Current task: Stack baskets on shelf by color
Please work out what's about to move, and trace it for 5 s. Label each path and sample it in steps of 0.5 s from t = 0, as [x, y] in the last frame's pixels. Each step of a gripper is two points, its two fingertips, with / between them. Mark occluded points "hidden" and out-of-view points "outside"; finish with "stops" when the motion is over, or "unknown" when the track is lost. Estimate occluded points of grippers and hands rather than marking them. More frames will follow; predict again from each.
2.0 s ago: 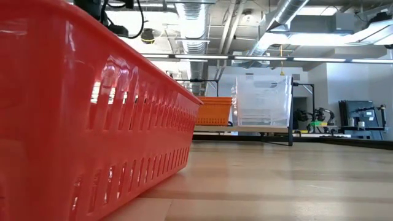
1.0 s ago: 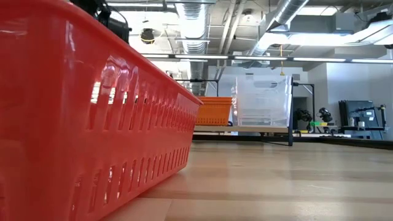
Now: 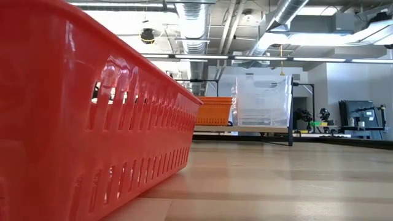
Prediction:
red slotted plastic basket: hidden hidden [135, 26] [160, 53] [185, 80] [167, 88] [165, 91] hidden hidden [175, 87] [177, 93]
left gripper: [77, 117]/[80, 117] [83, 80]/[86, 80] [117, 25]/[120, 23] [142, 49]/[144, 48] [166, 74]/[168, 73] [149, 79]/[152, 77] [148, 82]/[150, 81] [151, 86]/[154, 85] [154, 87]/[157, 85] [156, 76]/[159, 74] [155, 80]/[158, 79]

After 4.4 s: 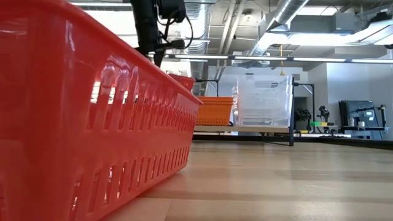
red slotted plastic basket: [175, 86] [176, 92] [178, 98] hidden hidden hidden hidden hidden hidden hidden hidden
left gripper: [157, 75]/[159, 74] [155, 79]/[158, 78] [154, 83]/[156, 82] [154, 93]/[156, 92] [151, 106]/[154, 106] [150, 111]/[154, 110] [151, 110]/[156, 109] [148, 108]/[161, 107] [147, 108]/[163, 107] [158, 69]/[169, 65] [165, 41]/[174, 34]

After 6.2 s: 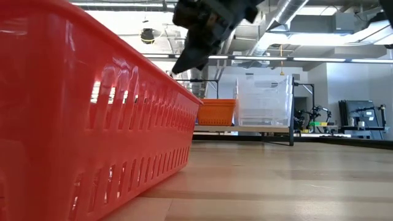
red slotted plastic basket: [89, 117] [89, 117] [89, 117] [89, 117] [89, 117] [89, 117] [89, 117] [89, 117] [89, 117] [83, 117] [100, 106]
right gripper: [173, 72]/[176, 74] [176, 106]/[179, 107] [170, 103]/[172, 104] [177, 97]/[179, 98] [209, 75]/[213, 75] [242, 52]/[246, 52] outside [165, 10]/[171, 12] [168, 47]/[180, 59] [162, 84]/[182, 104] [166, 127]/[179, 139]

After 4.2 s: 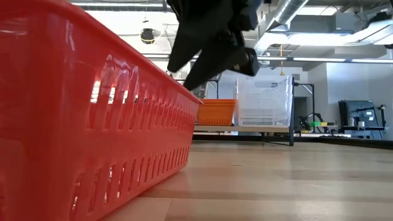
red slotted plastic basket: [89, 117] [79, 118] [114, 98] [134, 64] [156, 14] [191, 9] [193, 22] [187, 44] [173, 70] [180, 80] [183, 82]
left gripper: outside outside outside outside outside outside outside outside [120, 15]/[127, 12] [120, 17]/[128, 14] [131, 28]/[138, 25]
right gripper: [171, 71]/[186, 90] [157, 92]/[179, 114] [172, 150]/[178, 157] [172, 92]/[177, 96] [184, 30]/[188, 33] [203, 12]/[206, 13] [209, 31]/[212, 33] [202, 53]/[205, 55] [188, 78]/[191, 80] [193, 85]/[196, 87] [196, 85]/[198, 87]

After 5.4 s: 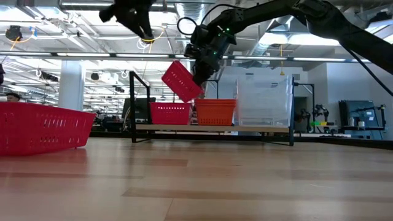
red slotted plastic basket: [182, 82] [180, 83] [179, 82] [179, 84] [179, 86] [177, 86] [178, 81] [181, 77] [176, 83] [171, 85] [168, 89]
left gripper: [146, 41]/[152, 39] [143, 53]/[152, 50] [150, 61]/[159, 58] [157, 67]/[166, 64] [163, 73]/[172, 70] [166, 74]/[172, 72] [166, 71]/[168, 70] [164, 71]/[167, 70] [156, 75]/[159, 74] [150, 78]/[154, 77] [151, 76]/[156, 75]
right gripper: [193, 83]/[196, 85] [191, 87]/[193, 88] [190, 85]/[192, 87] [188, 87]/[191, 89] [187, 90]/[189, 91] [186, 89]/[188, 91] [188, 76]/[191, 78] [205, 51]/[208, 53] [239, 31]/[241, 33] [253, 30]/[256, 31] [252, 34]/[254, 36]

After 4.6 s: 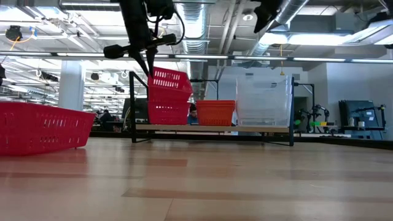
red slotted plastic basket: [170, 85] [168, 90] [166, 100] [166, 100] [167, 103] [168, 106] [168, 110] stops
red slotted plastic basket: [42, 128] [42, 128] [42, 128] [42, 128] [42, 128] [42, 128] [42, 128] [42, 128] [42, 128] [42, 128] [54, 119]
left gripper: [149, 78]/[153, 77] [152, 76]/[157, 74] [152, 80]/[162, 76] [155, 80]/[160, 78] [146, 66]/[149, 65] [133, 49]/[136, 48] [120, 32]/[123, 31] [60, 59]/[64, 59] [15, 78]/[28, 79] [12, 103]/[29, 104] [39, 113]/[46, 113]
right gripper: [254, 32]/[256, 33] [251, 35]/[254, 36] [251, 35]/[254, 36] [251, 35]/[254, 36] [251, 35]/[254, 36] [252, 35]/[254, 37] [252, 36]/[254, 37] [253, 40]/[256, 41] [251, 47]/[254, 47] [247, 47]/[250, 48] [247, 47]/[250, 48]

